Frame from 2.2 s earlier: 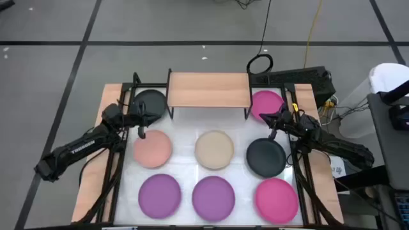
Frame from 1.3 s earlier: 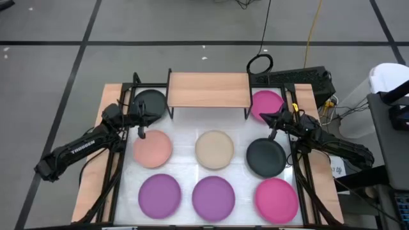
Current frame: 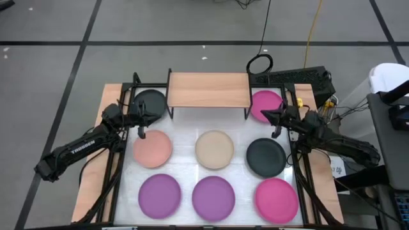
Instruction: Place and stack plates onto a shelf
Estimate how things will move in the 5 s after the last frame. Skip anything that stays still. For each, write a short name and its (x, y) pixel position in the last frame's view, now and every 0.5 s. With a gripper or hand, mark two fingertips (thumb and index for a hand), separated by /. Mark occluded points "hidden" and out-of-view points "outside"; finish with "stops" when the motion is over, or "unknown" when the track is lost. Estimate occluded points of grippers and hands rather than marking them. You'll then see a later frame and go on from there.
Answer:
magenta plate: (267, 106) (267, 106) (267, 106) (267, 106) (267, 106) (267, 105) (267, 104) (259, 99) (245, 92) (232, 85) (231, 87)
robot's right gripper: (260, 111)/(260, 111) (257, 111)/(258, 110) (256, 113)/(258, 110) (257, 120)/(260, 115) (255, 124)/(258, 119) (259, 121)/(262, 117) (260, 118)/(260, 118) (261, 100)/(261, 100) (241, 93)/(241, 93) (226, 101)/(226, 101) (225, 106)/(225, 104)

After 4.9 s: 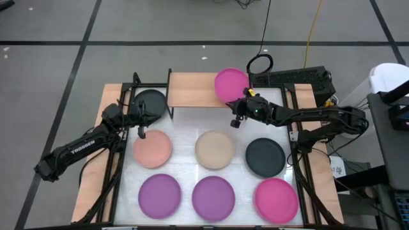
robot's left gripper: (162, 117)/(162, 117) (162, 117)/(162, 117) (162, 117)/(162, 117) (162, 117)/(162, 117) (162, 117)/(162, 117) (160, 114)/(160, 114) (160, 116)/(160, 116) (155, 111)/(155, 111) (154, 114)/(154, 114) (162, 133)/(162, 133) (169, 150)/(169, 154)
robot's right gripper: (226, 104)/(226, 103) (223, 108)/(224, 104) (223, 124)/(224, 118) (228, 136)/(228, 130) stops

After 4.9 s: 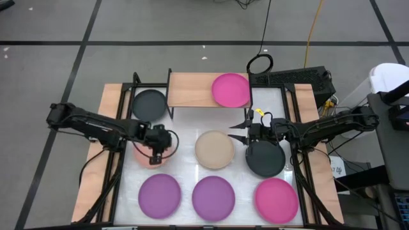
salmon pink plate: (152, 149) (152, 149) (152, 149) (152, 149) (152, 148) (161, 145) (178, 138) (204, 111) (222, 93) (232, 88) (231, 88)
robot's left gripper: (168, 149)/(168, 151) (173, 148)/(176, 153) (165, 147)/(168, 152) (169, 148)/(172, 153) (170, 151)/(174, 156) (167, 154)/(167, 155) (175, 154)/(175, 154) (193, 128)/(193, 128) (217, 103)/(217, 103) (221, 100)/(220, 101) (220, 94)/(217, 99)
robot's right gripper: (228, 134)/(228, 128) (228, 134)/(228, 128) (228, 134)/(228, 128) (228, 134)/(228, 128) (228, 135)/(228, 129) (228, 135)/(228, 129) (229, 134)/(229, 128) (237, 135)/(237, 129) (244, 139)/(243, 132) (246, 142)/(246, 135) (246, 142)/(245, 135)

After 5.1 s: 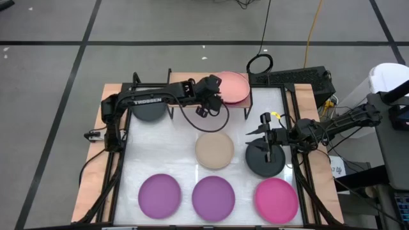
dark gray plate: (265, 157) (265, 157) (265, 157) (265, 157) (265, 157) (265, 157) (264, 154) (260, 147) (255, 143) (247, 135) (236, 123)
robot's left gripper: (220, 93)/(217, 99) (215, 91)/(215, 99) (214, 110)/(214, 118) (200, 119)/(200, 127) (199, 114)/(200, 122) stops
robot's right gripper: (246, 142)/(245, 135) (244, 140)/(244, 134) (243, 140)/(243, 134) (241, 137)/(242, 130) (242, 136)/(243, 131) (246, 157)/(247, 152) (248, 167)/(249, 162) (250, 165)/(251, 161) (249, 160)/(249, 160) (245, 150)/(245, 150) (243, 144)/(243, 144)

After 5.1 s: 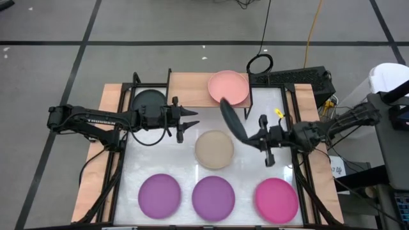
dark gray plate: (234, 120) (232, 99) (229, 82) (229, 86) (229, 86) (229, 86) (229, 86) (229, 86) (229, 85) (229, 80) (229, 79)
beige plate: (214, 149) (214, 149) (214, 149) (214, 149) (214, 149) (214, 149) (214, 149) (215, 149) (218, 124) (223, 89) (229, 75)
robot's left gripper: (198, 114)/(200, 121) (198, 114)/(200, 121) (198, 117)/(199, 124) (198, 118)/(199, 125) (192, 124)/(193, 131) (198, 156)/(195, 162) (202, 158)/(198, 163) (202, 157)/(200, 159) (206, 137)/(206, 137) (212, 106)/(212, 106) (219, 90)/(219, 90)
robot's right gripper: (242, 139)/(242, 139) (232, 105)/(232, 105) (226, 100)/(226, 100) (226, 101)/(227, 98) (226, 119)/(227, 112) (234, 137)/(233, 130) (239, 138)/(238, 131) (240, 137)/(239, 130) (241, 136)/(240, 129) (245, 141)/(244, 134) (246, 141)/(245, 133)

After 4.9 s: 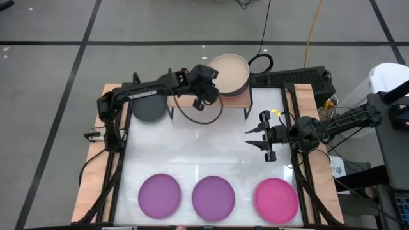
human hand: (184, 229)/(180, 226) (193, 229)/(186, 224) outside outside outside outside outside outside outside outside outside
robot's left gripper: (217, 91)/(217, 91) (222, 91)/(220, 93) (219, 82)/(216, 90) (196, 82)/(198, 93) (188, 119)/(190, 129) (184, 117)/(186, 128) (184, 119)/(186, 129) (178, 115)/(181, 124) (177, 116)/(180, 126) (174, 114)/(177, 123) (174, 114)/(177, 123)
robot's right gripper: (246, 141)/(245, 133) (245, 141)/(244, 134) (244, 142)/(244, 134) (243, 143)/(243, 136) (243, 143)/(242, 136) (243, 147)/(242, 140) (256, 172)/(255, 167) (260, 174)/(259, 169) (264, 180)/(264, 174) (264, 184)/(263, 179) (269, 178)/(269, 178)

